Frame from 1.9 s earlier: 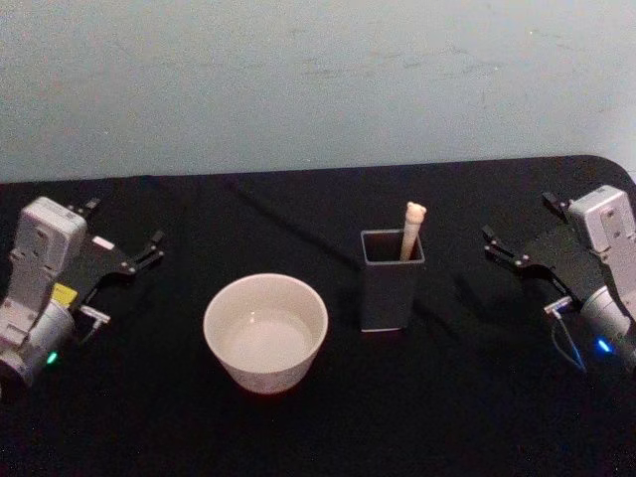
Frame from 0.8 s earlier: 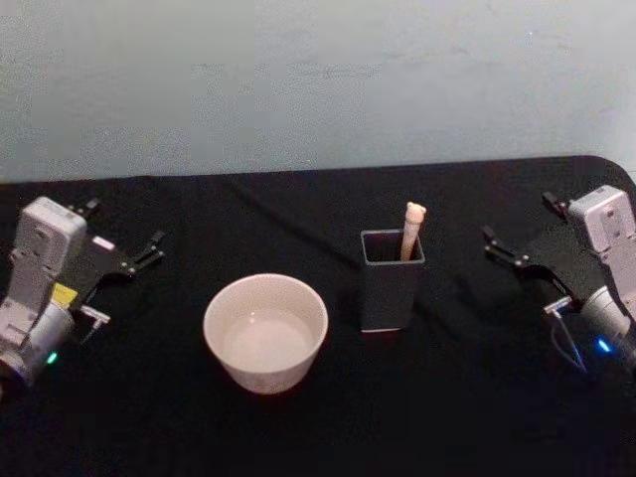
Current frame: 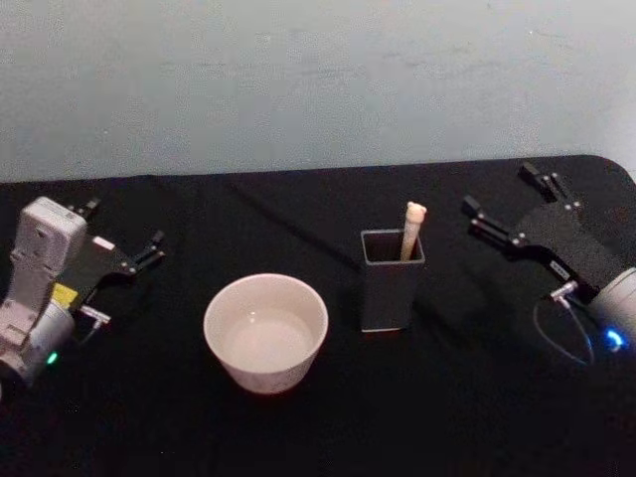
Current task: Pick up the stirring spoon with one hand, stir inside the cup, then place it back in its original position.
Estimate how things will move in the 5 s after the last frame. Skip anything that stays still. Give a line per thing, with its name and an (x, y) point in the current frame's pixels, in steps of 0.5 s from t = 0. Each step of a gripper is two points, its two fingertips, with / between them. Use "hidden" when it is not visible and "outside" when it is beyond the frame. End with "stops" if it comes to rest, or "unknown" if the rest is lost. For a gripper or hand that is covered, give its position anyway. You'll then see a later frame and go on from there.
metal spoon with cream bear handle: (404, 260) (404, 260) (404, 260) (404, 260) (404, 260) (404, 260) (404, 260) (406, 260) (407, 259) (408, 258) (410, 239)
robot's right gripper: (470, 202)/(525, 170) (425, 244)/(472, 207) (407, 242)/(452, 208) (399, 228)/(445, 197) (393, 226)/(438, 196) (393, 225)/(438, 195) (394, 225)/(438, 196) (402, 218)/(428, 200) (412, 214)/(422, 207) (412, 214)/(422, 207) (412, 196)/(422, 190)

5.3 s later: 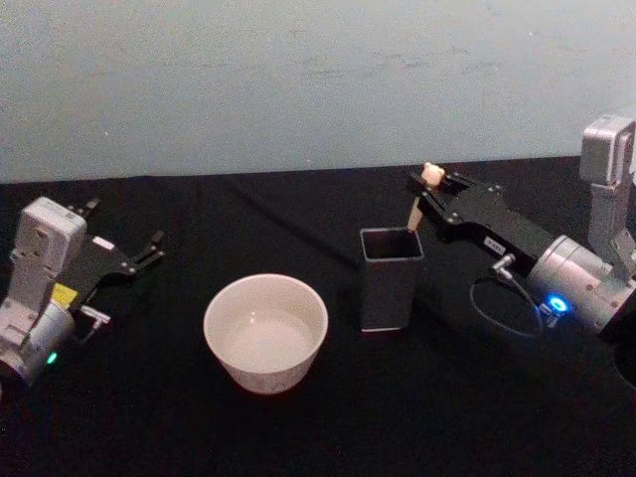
metal spoon with cream bear handle: (411, 228) (408, 202) (394, 180) (363, 180) (326, 211) (300, 249) (287, 281) (277, 302) (261, 313) (248, 307) (266, 284)
robot's right gripper: (417, 179)/(427, 173) (418, 150)/(429, 144) (413, 122)/(423, 117) (373, 121)/(383, 115) (329, 154)/(339, 147) (295, 199)/(304, 190) (279, 237)/(287, 227) (267, 255)/(275, 245) (246, 276)/(254, 264) (230, 268)/(238, 257) (251, 241)/(259, 231)

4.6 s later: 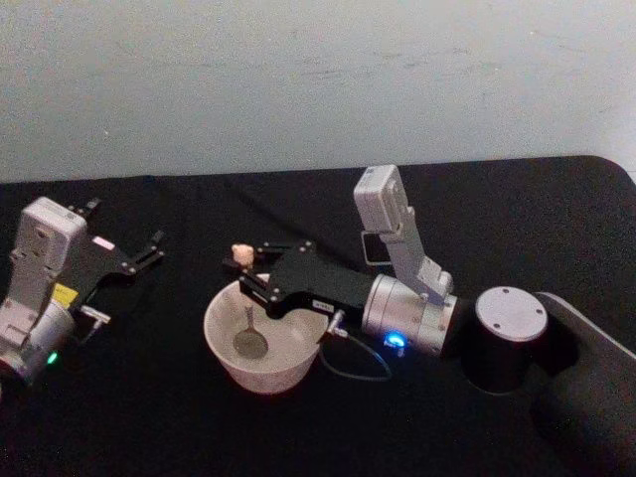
metal spoon with cream bear handle: (247, 303) (270, 279) (289, 296) (269, 311) (250, 297) (254, 296) (263, 301) (272, 305) (258, 303) (266, 287) (297, 285)
robot's right gripper: (230, 264)/(239, 252) (259, 240)/(268, 229) (281, 253)/(289, 242) (256, 277)/(263, 265) (230, 255)/(238, 244) (248, 236)/(257, 226) (272, 252)/(280, 241) (272, 266)/(279, 254) (245, 273)/(253, 261) (254, 244)/(262, 233) (290, 249)/(297, 238)

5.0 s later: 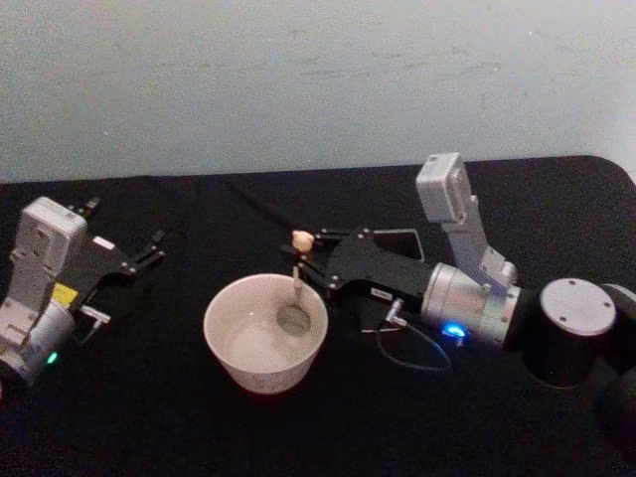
metal spoon with cream bear handle: (297, 285) (292, 310) (289, 306) (286, 301) (283, 297) (279, 292) (294, 261) (309, 230) (327, 205) (356, 207) (386, 208)
robot's right gripper: (290, 249)/(297, 238) (285, 273)/(292, 261) (251, 279)/(258, 267) (252, 254)/(259, 243) (273, 262)/(281, 250) (272, 254)/(280, 242) (271, 229)/(280, 217) (290, 192)/(299, 181) (336, 151)/(346, 142) (384, 137)/(394, 129) (418, 140)/(428, 132)

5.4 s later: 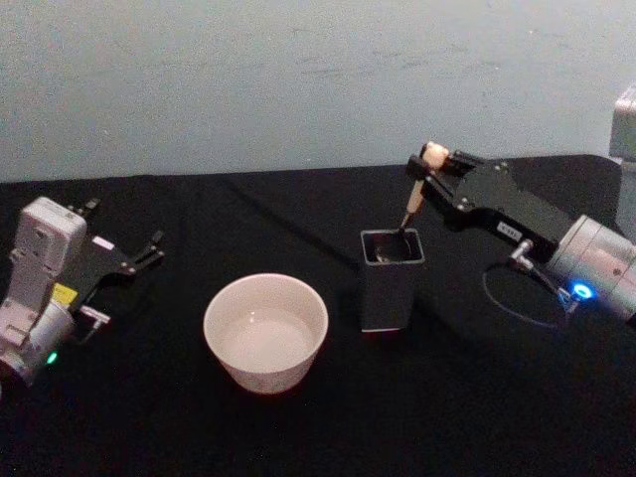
metal spoon with cream bear handle: (409, 210) (405, 236) (400, 262) (399, 268) (399, 268) (400, 269) (402, 266) (405, 261) stops
robot's right gripper: (417, 161)/(427, 153) (403, 201)/(413, 192) (399, 223)/(408, 215) (399, 230)/(408, 223) (399, 230)/(409, 222) (399, 229)/(409, 221) (392, 234)/(412, 216) (383, 242)/(422, 209) (386, 236)/(428, 202) (427, 164)/(483, 140) (485, 186)/(548, 173)

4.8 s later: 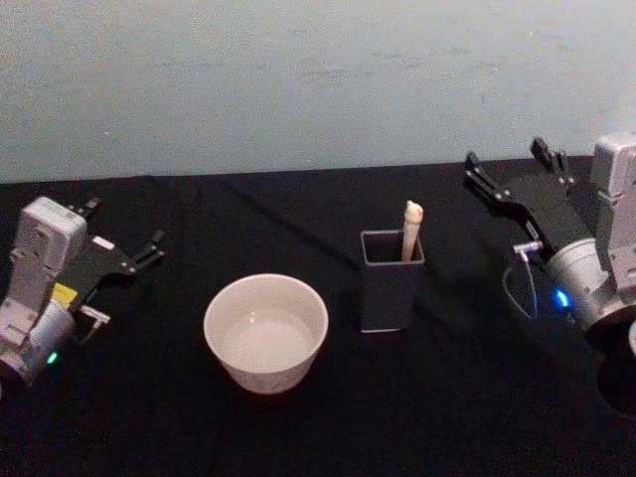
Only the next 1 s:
robot's right gripper: (474, 157)/(537, 143) (485, 228)/(545, 214) (484, 236)/(542, 222)

